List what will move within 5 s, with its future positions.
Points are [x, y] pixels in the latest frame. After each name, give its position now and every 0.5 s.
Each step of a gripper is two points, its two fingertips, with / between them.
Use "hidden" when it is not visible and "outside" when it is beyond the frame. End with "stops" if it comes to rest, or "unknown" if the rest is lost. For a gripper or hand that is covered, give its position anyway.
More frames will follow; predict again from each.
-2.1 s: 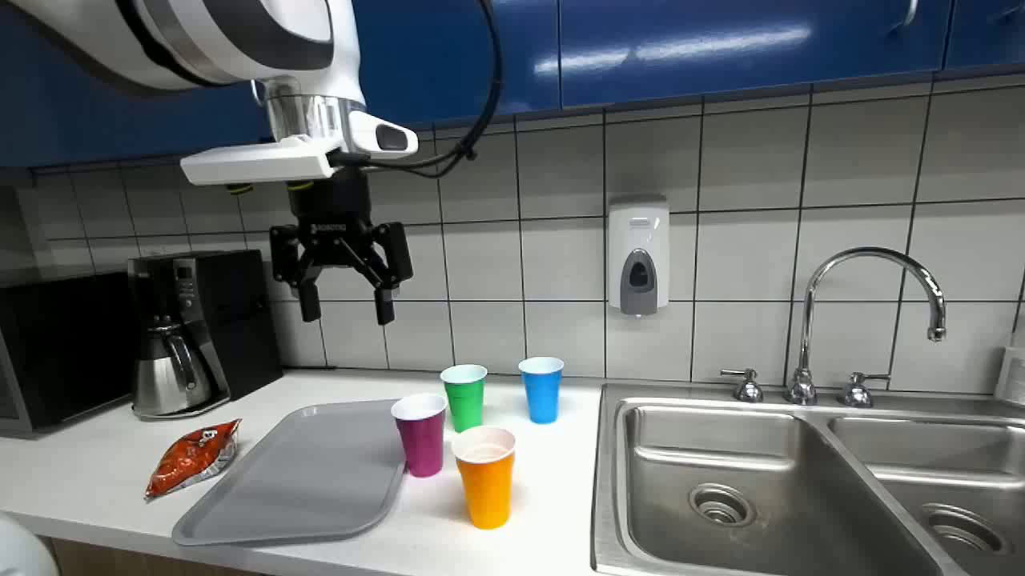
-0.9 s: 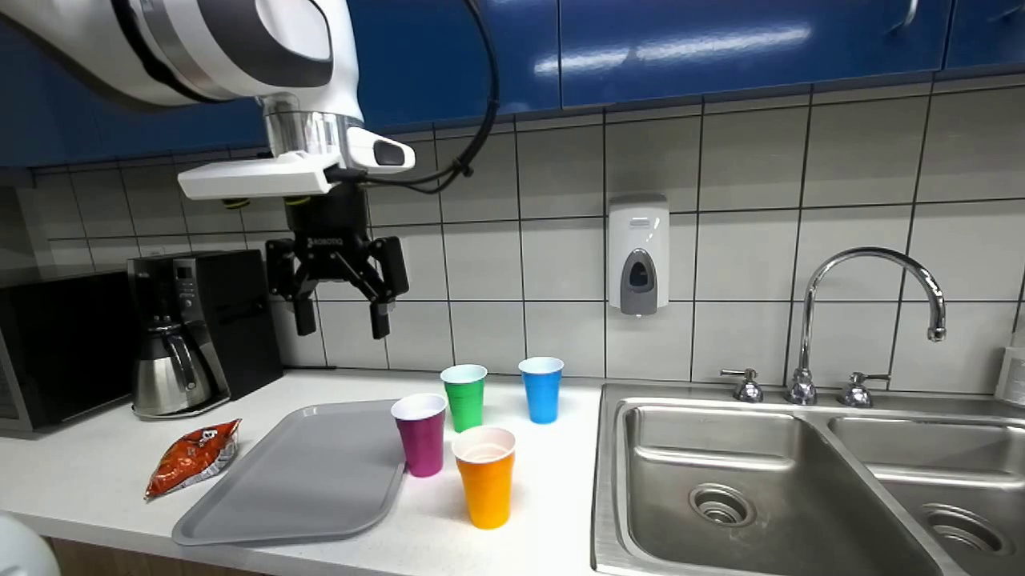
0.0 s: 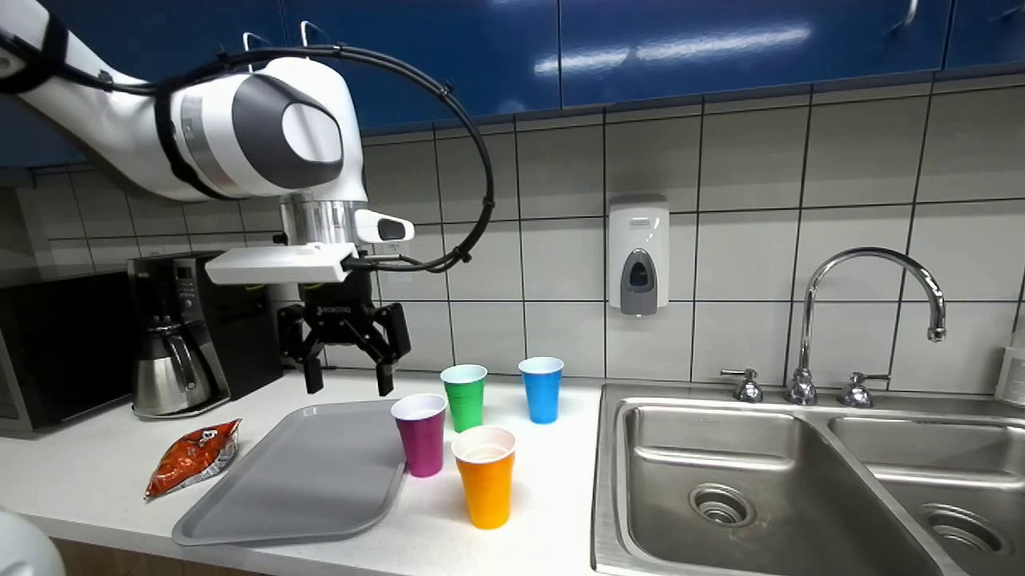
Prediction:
purple plastic cup: [421, 434] [421, 434] [421, 434] [421, 434] [421, 434] [421, 434] [421, 434] [424, 434] [432, 428] [427, 405] [405, 390]
gripper: [387, 392]/[319, 391] [397, 411]/[334, 411] [401, 410]/[342, 412] [410, 399]/[356, 401] [417, 400]/[366, 403] [418, 409]/[369, 412] [414, 414]/[376, 416] [406, 419]/[396, 419] [414, 414]/[411, 414] [408, 392]/[405, 392] [384, 377]/[381, 377]

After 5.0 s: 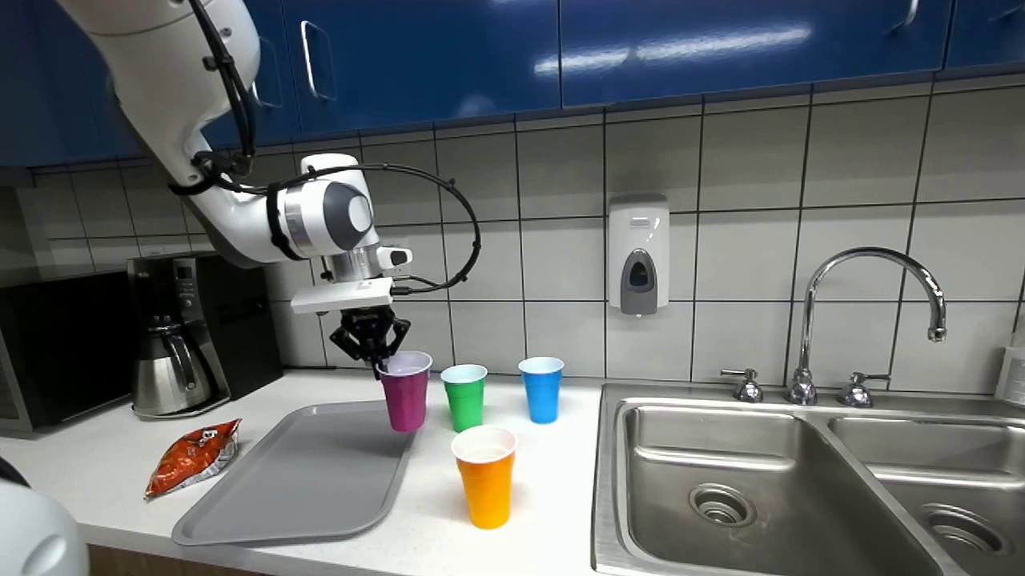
purple plastic cup: [405, 390] [366, 390] [327, 400] [291, 417] [272, 429] [259, 439] [246, 448] [245, 452] stops
gripper: [384, 377]/[381, 377] [346, 377]/[343, 378] [305, 386]/[303, 386] [266, 403]/[264, 404] [238, 416]/[235, 417] [224, 430]/[221, 431] [223, 434]/[221, 435] [228, 438]/[220, 439] [240, 431]/[203, 439] [243, 404]/[194, 414] [259, 373]/[211, 380]

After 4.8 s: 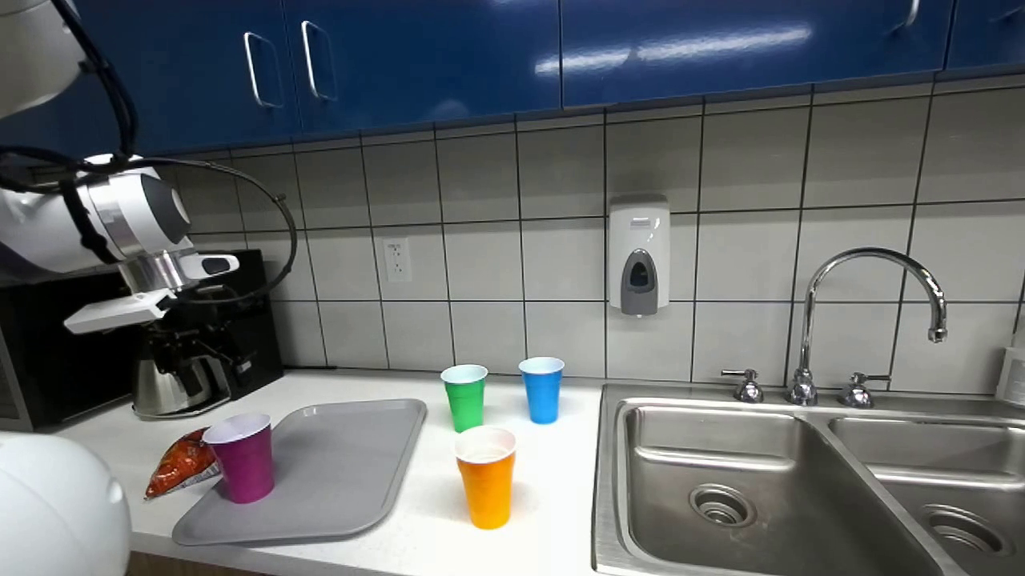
gripper: [247, 384]/[199, 393] [288, 363]/[239, 367] [344, 357]/[294, 359] [393, 357]/[342, 359] [437, 367]/[385, 368] [448, 390]/[394, 389] [461, 405]/[405, 403] [470, 417]/[415, 416] [479, 431]/[425, 429] [484, 444]/[431, 441] [485, 454]/[435, 452]

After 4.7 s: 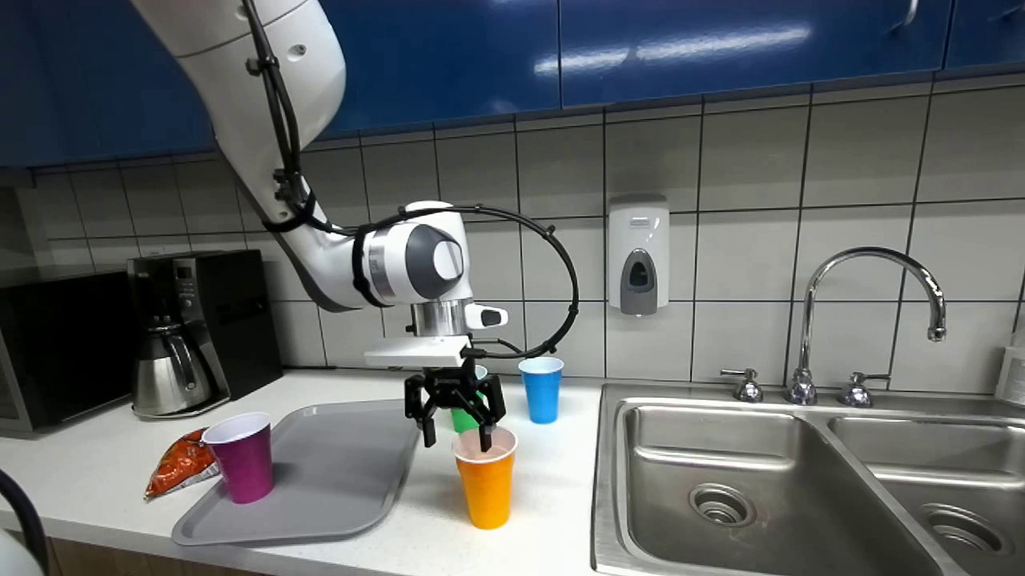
orange plastic cup: [485, 475] [485, 474] [484, 472] [470, 454] [455, 434] [427, 422] [385, 426] [352, 434] [344, 445] [343, 456] [343, 461]
gripper: [486, 449]/[433, 447] [479, 458]/[443, 456] [464, 460]/[459, 460] [464, 448]/[462, 448] [443, 422]/[441, 422] [404, 412]/[402, 413] [363, 416]/[361, 416] [325, 424]/[322, 424] [318, 436]/[316, 437] [317, 447]/[315, 448] [317, 454]/[315, 455]

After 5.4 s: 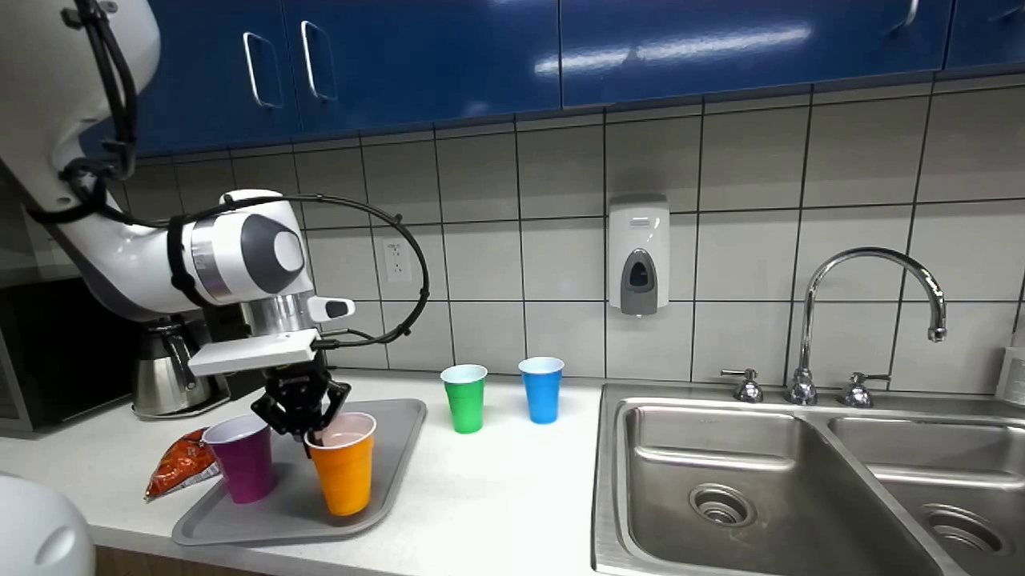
gripper: [318, 454]/[316, 454] [321, 452]/[319, 453] [330, 457]/[328, 458] [331, 462]/[329, 462] [339, 460]/[323, 463] [355, 445]/[307, 452] [355, 414]/[299, 419] [357, 396]/[302, 397] [357, 396]/[302, 397] [360, 392]/[306, 393] [398, 352]/[344, 351]

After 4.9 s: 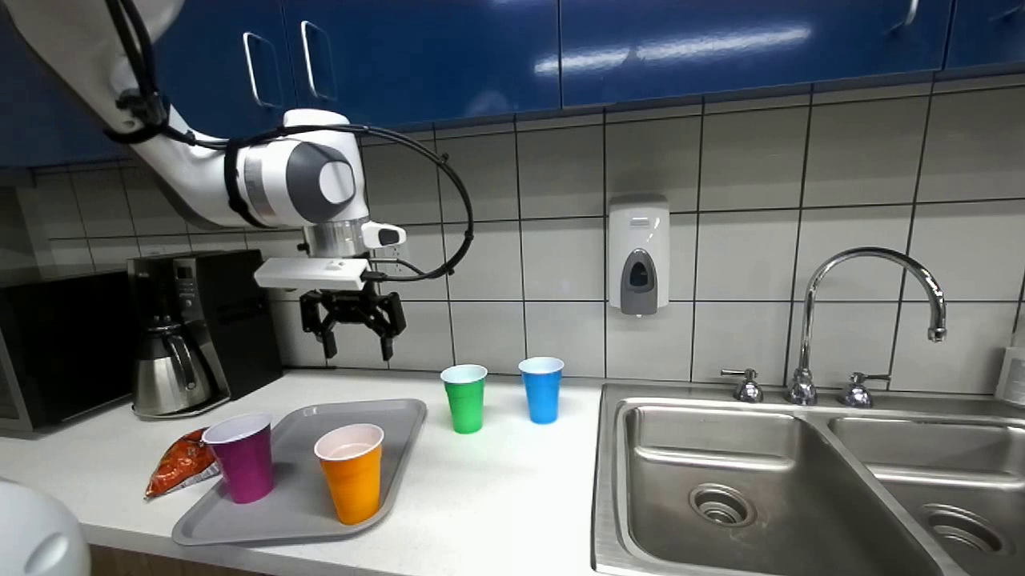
green plastic cup: [464, 397] [464, 397] [464, 397] [464, 397] [464, 397] [464, 397] [464, 397] [467, 396] [471, 387] [466, 370] [437, 365]
gripper: [387, 358]/[334, 357] [417, 357]/[366, 355] [431, 367]/[384, 366] [448, 363]/[404, 362] [459, 363]/[419, 360] [469, 377]/[430, 374] [468, 383]/[434, 381] [458, 386]/[447, 386] [460, 378]/[459, 378] [454, 358]/[453, 358] [425, 354]/[423, 354]

